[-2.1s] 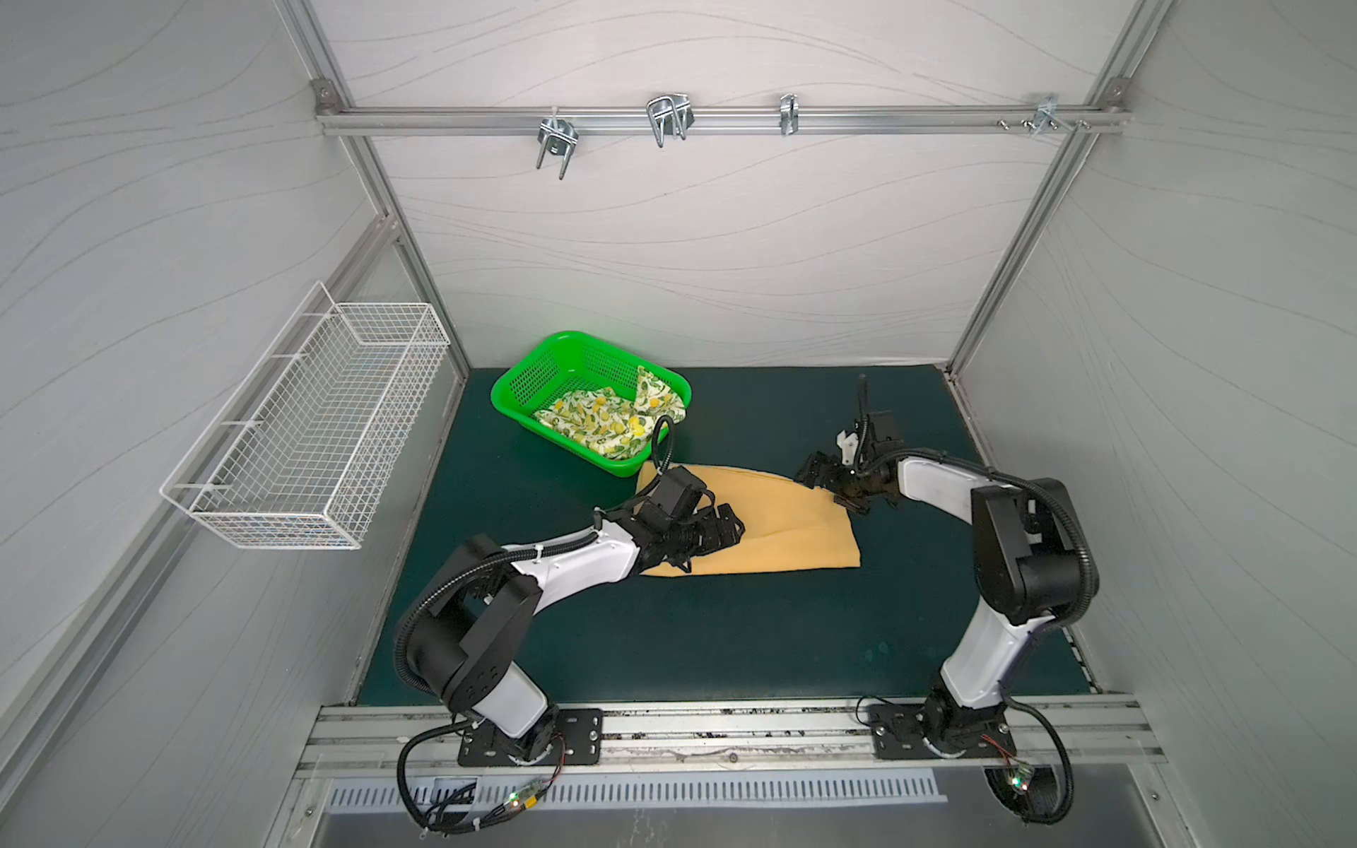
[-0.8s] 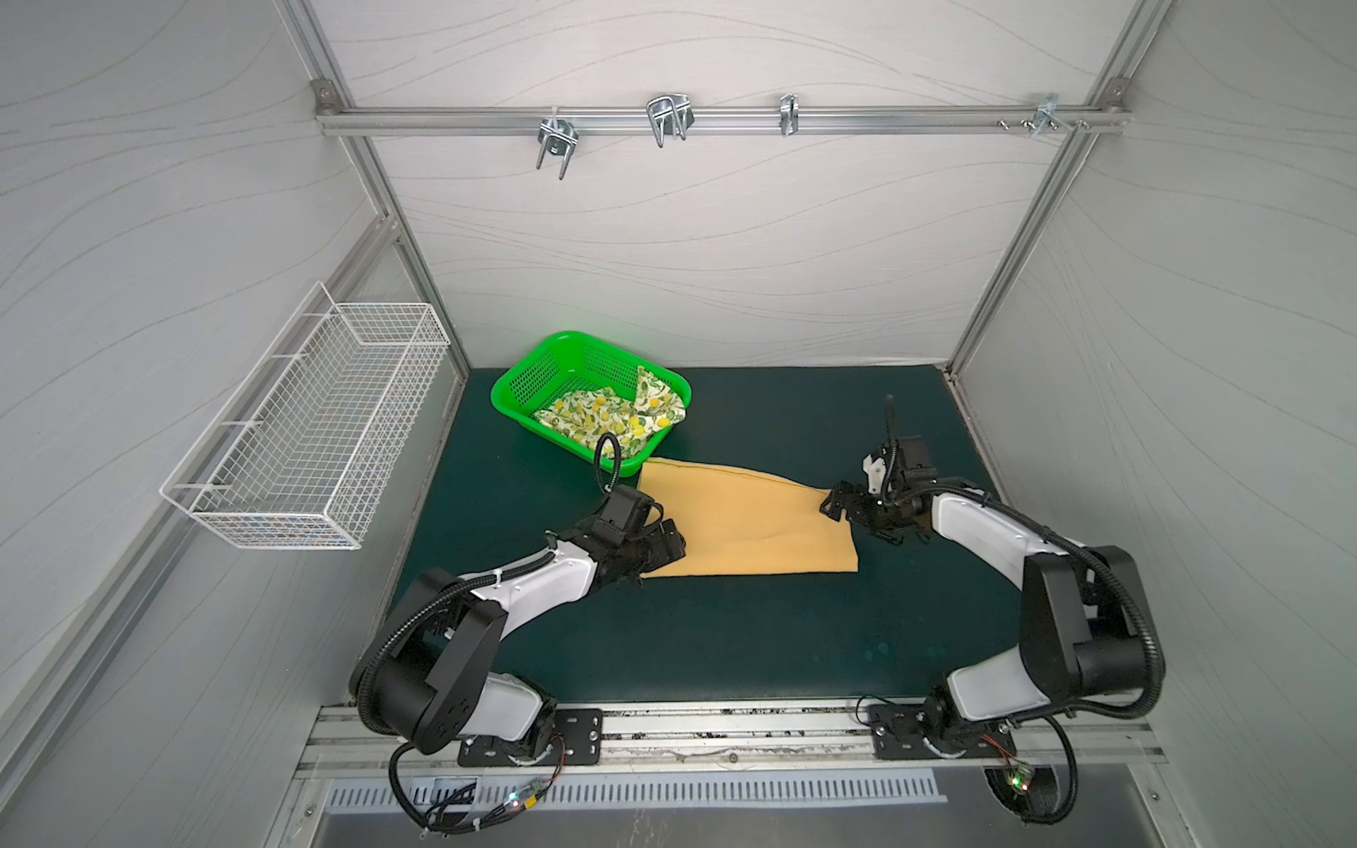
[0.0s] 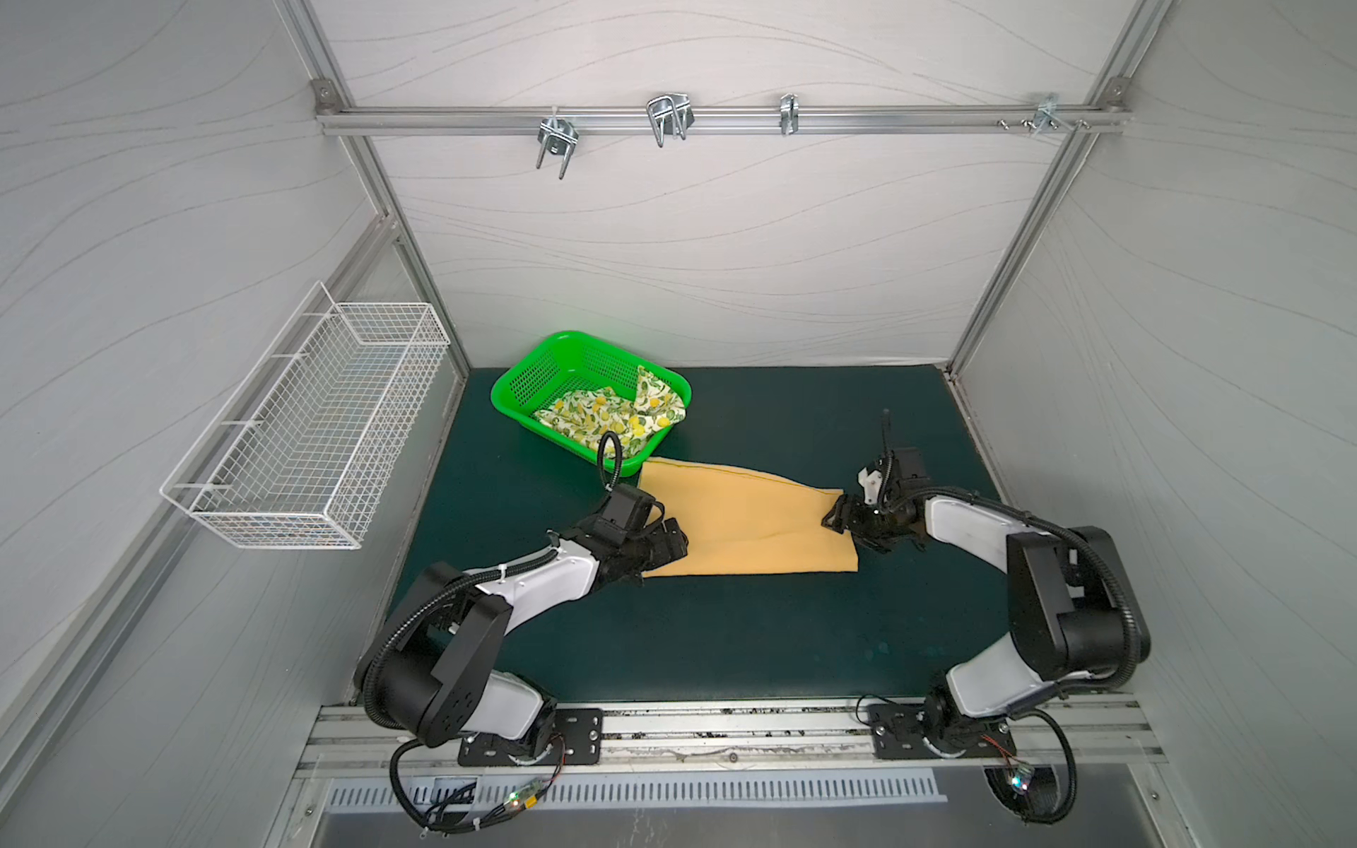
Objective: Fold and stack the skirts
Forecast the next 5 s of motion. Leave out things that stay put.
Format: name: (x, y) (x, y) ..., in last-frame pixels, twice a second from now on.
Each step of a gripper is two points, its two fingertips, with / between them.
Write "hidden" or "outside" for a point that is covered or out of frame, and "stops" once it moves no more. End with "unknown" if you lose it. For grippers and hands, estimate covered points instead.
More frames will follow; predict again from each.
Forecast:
plain orange skirt: (740, 522) (740, 522) (746, 519) (784, 505) (784, 506) (782, 505) (781, 508) (773, 511) stops
robot's left gripper: (644, 559)/(685, 541) (645, 559)/(685, 541) (646, 561)/(686, 543) (686, 540)/(727, 526) (753, 540)/(793, 528) (787, 556)/(824, 541) (812, 559)/(850, 542) (814, 560)/(854, 545) (744, 519)/(784, 503) (696, 542)/(738, 527) (699, 541)/(741, 527)
robot's right gripper: (822, 524)/(848, 538) (822, 531)/(829, 535) (836, 518)/(838, 519) (860, 496)/(862, 497) (851, 499)/(854, 500) (850, 496)/(853, 496) (843, 498)/(846, 498) (826, 495)/(828, 496) (832, 492)/(834, 494) (832, 493)/(834, 494) (816, 489)/(818, 491)

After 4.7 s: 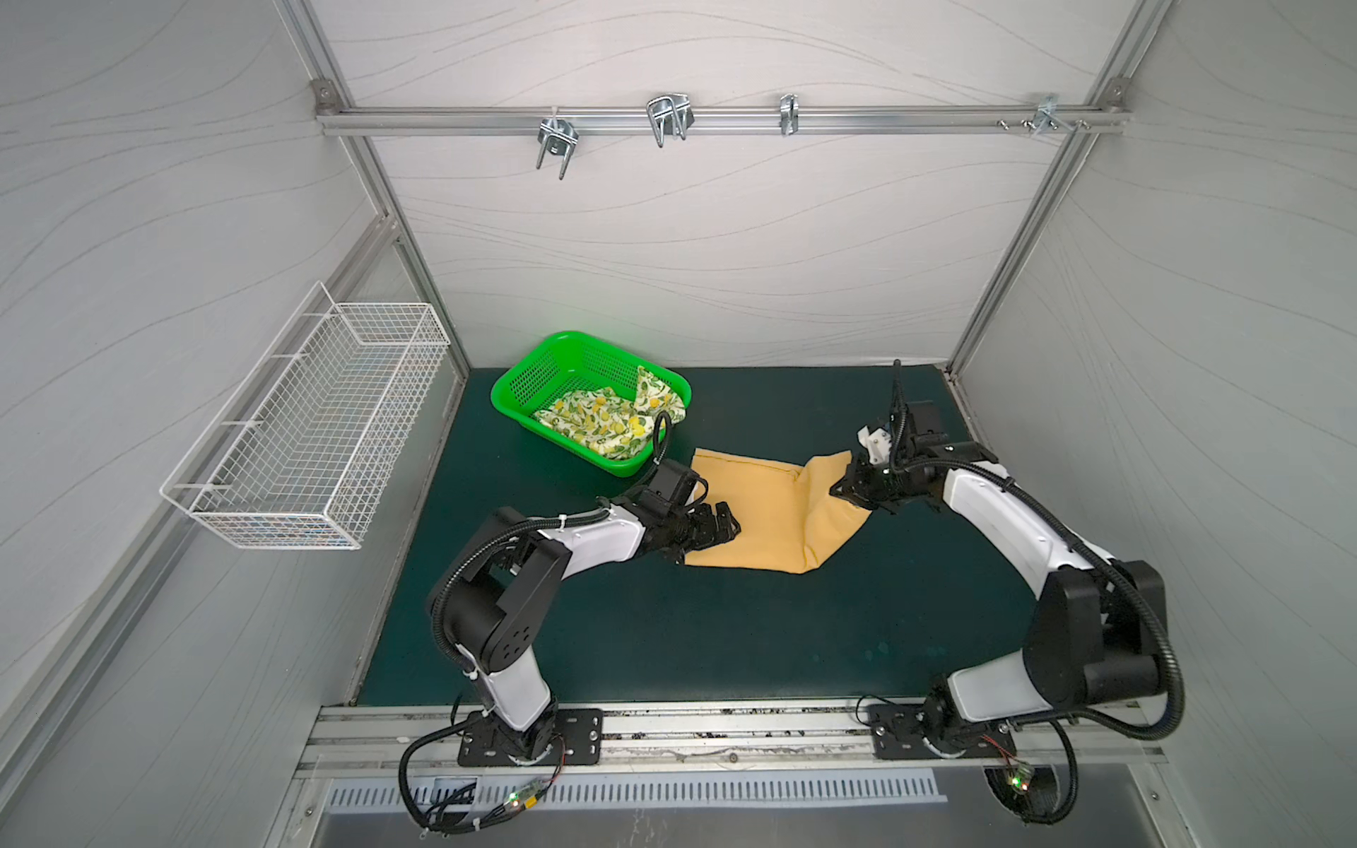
plain orange skirt: (770, 511) (761, 511) (751, 511) (744, 511) stops
robot's left gripper: (696, 544)/(738, 530) (701, 540)/(742, 526) (706, 538)/(746, 525) (711, 537)/(749, 524) (712, 537)/(750, 524) (714, 536)/(752, 524) (714, 536)/(752, 524) (714, 536)/(752, 524) (709, 540)/(748, 528) (708, 508)/(751, 494) (734, 474)/(775, 456)
robot's right gripper: (830, 492)/(832, 493) (803, 485)/(805, 487) (778, 485)/(779, 487) (751, 494)/(752, 496) (732, 490)/(733, 492) (720, 483)/(737, 509) (710, 448)/(731, 486) (729, 417)/(749, 454) (747, 459)/(773, 492) stops

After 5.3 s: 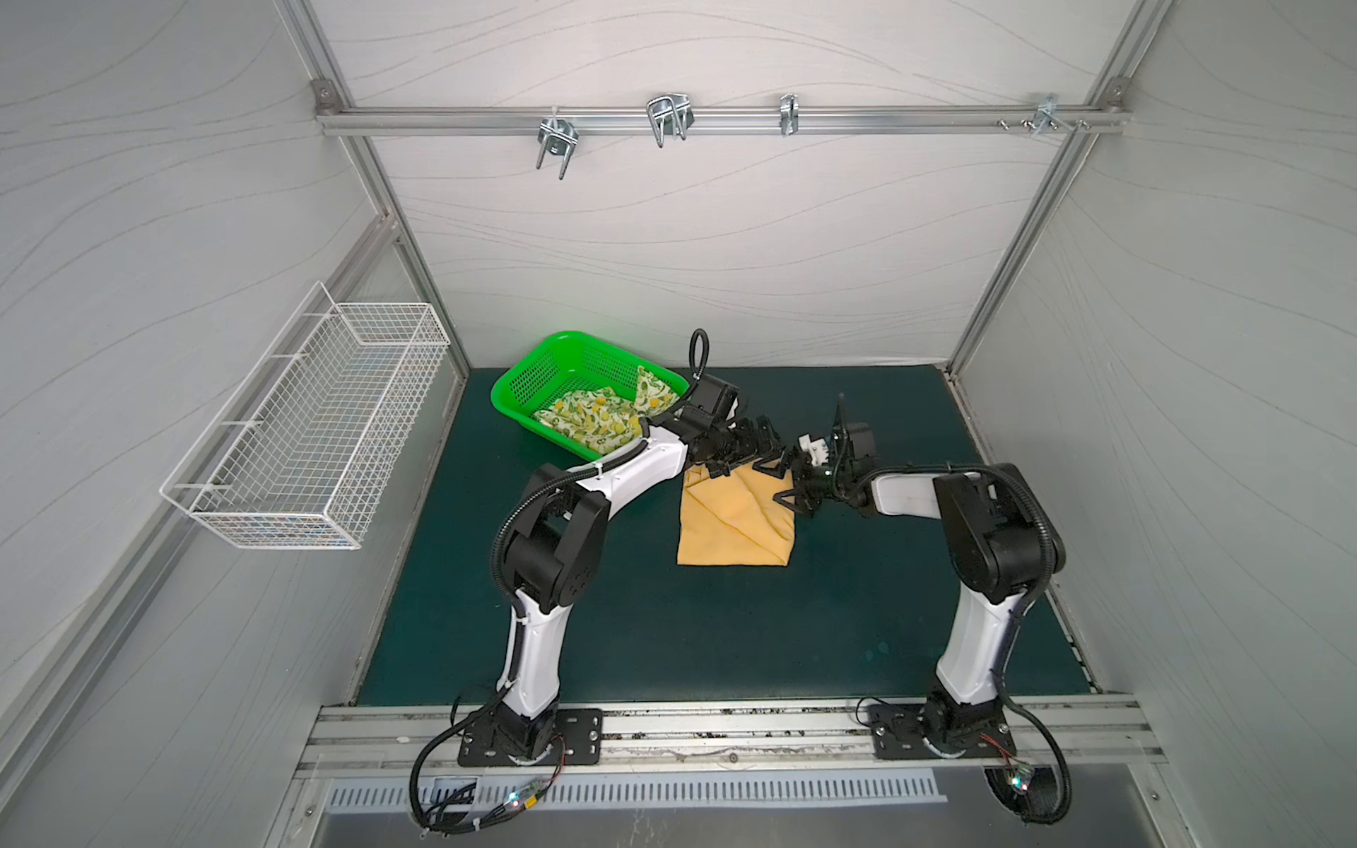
robot's left gripper: (740, 461)/(781, 442) (695, 483)/(741, 465) (694, 483)/(739, 466) (691, 490)/(738, 479) (680, 509)/(726, 506) (675, 541)/(722, 541) (673, 553)/(720, 548) (671, 550)/(718, 546) (663, 524)/(708, 520) (666, 502)/(711, 497) (713, 537)/(762, 529)
robot's right gripper: (753, 469)/(773, 499) (754, 468)/(773, 499) (754, 468)/(773, 499) (754, 468)/(773, 499) (755, 468)/(773, 499) (758, 467)/(775, 498) (758, 469)/(776, 500) (767, 504)/(788, 534) (737, 560)/(769, 582) (748, 484)/(780, 501) (734, 452)/(761, 474)

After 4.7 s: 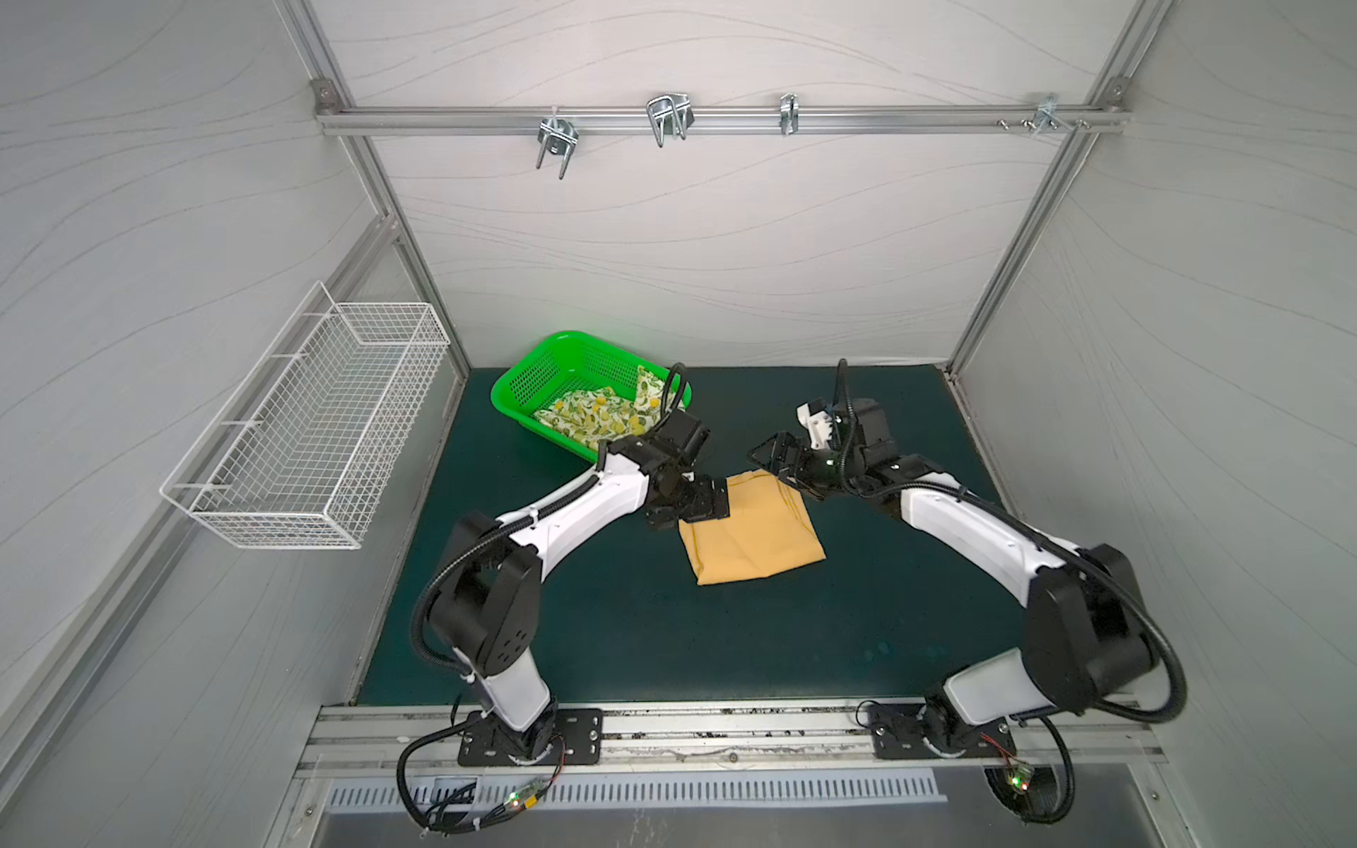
robot's left gripper: (678, 521)/(728, 513) (731, 536)/(777, 527) (721, 574)/(764, 562) (707, 564)/(747, 551) (700, 528)/(744, 515) (711, 499)/(752, 483) (711, 501)/(751, 484) (711, 501)/(751, 484) (709, 469)/(750, 452) (661, 516)/(707, 500) (640, 531)/(689, 516)
robot's right gripper: (746, 457)/(777, 477) (733, 453)/(758, 477) (733, 466)/(758, 490) (754, 485)/(780, 511) (765, 459)/(789, 484) (756, 511)/(782, 535) (744, 554)/(775, 577) (749, 568)/(780, 588) (780, 531)/(820, 546) (779, 538)/(824, 551) (771, 534)/(813, 545)

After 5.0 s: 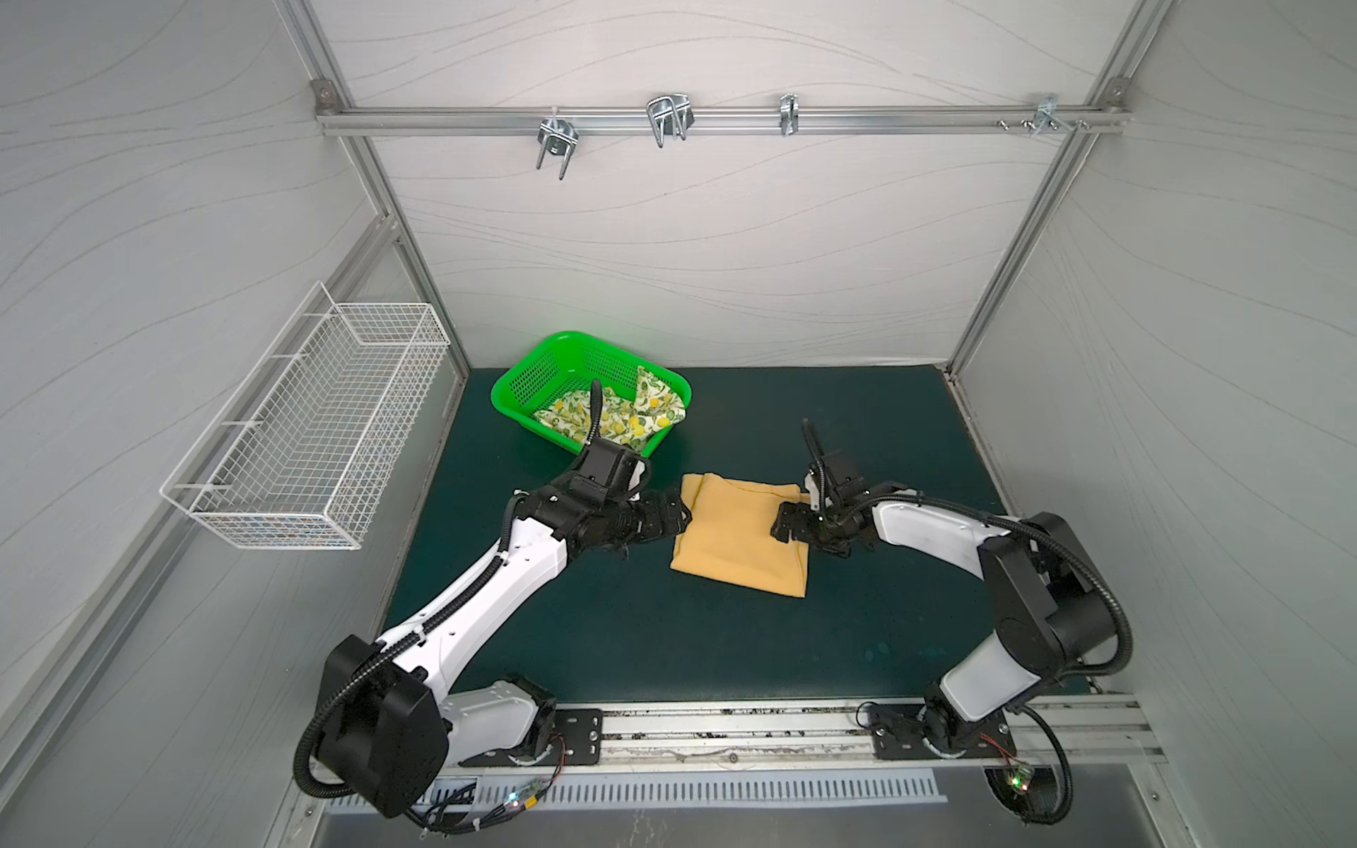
plain orange skirt: (742, 536) (732, 532) (784, 494) (818, 467) (852, 439) (865, 428) stops
lemon-print skirt: (613, 416) (613, 416) (613, 416) (613, 416) (613, 416) (613, 416) (613, 416) (613, 416) (615, 418) (627, 403) (657, 447)
robot's left gripper: (640, 531)/(689, 516) (634, 548)/(682, 533) (638, 544)/(686, 529) (647, 545)/(693, 530) (650, 541)/(696, 527) (648, 483)/(697, 468) (595, 424)/(638, 399) (594, 429)/(632, 406) (611, 440)/(614, 439) (618, 403)/(619, 402) (671, 398)/(673, 398)
robot's right gripper: (771, 534)/(813, 545) (776, 532)/(780, 533) (820, 474)/(823, 474) (883, 441)/(886, 441) (894, 414)/(913, 412) (866, 383)/(914, 393) (798, 421)/(842, 434) (779, 459)/(818, 473) (766, 471)/(803, 485) (776, 475)/(814, 487) (792, 476)/(833, 487)

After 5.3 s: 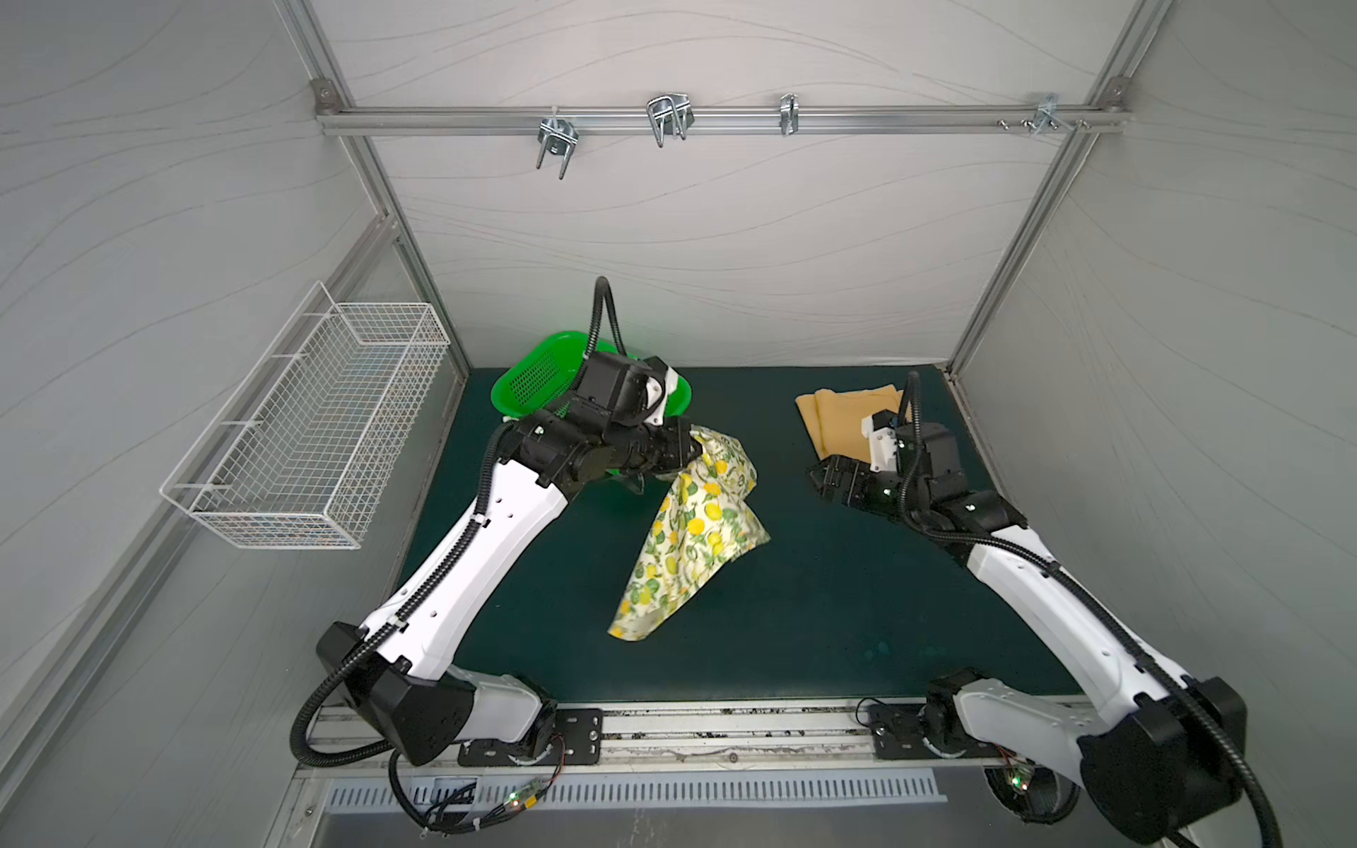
lemon-print skirt: (691, 526) (719, 577) (755, 583) (770, 584) (771, 581) (772, 581) (755, 572) (736, 562) (724, 558) (714, 555) (708, 551)
robot's left gripper: (699, 451)/(700, 450) (757, 534)/(759, 534) (795, 538)/(813, 540) (700, 548)/(741, 551) (650, 609)/(690, 610) (673, 616)/(679, 615) (642, 559)/(643, 558) (615, 534)/(616, 533) (599, 528)/(600, 528) (592, 571)/(593, 570) (607, 514)/(609, 514)
robot's right gripper: (806, 472)/(847, 485) (819, 481)/(859, 496) (835, 476)/(876, 493) (830, 484)/(871, 499) (813, 498)/(852, 511) (804, 505)/(843, 519) (788, 537)/(826, 551) (769, 565)/(807, 577) (758, 567)/(796, 578) (746, 590)/(787, 597) (691, 620)/(735, 618)

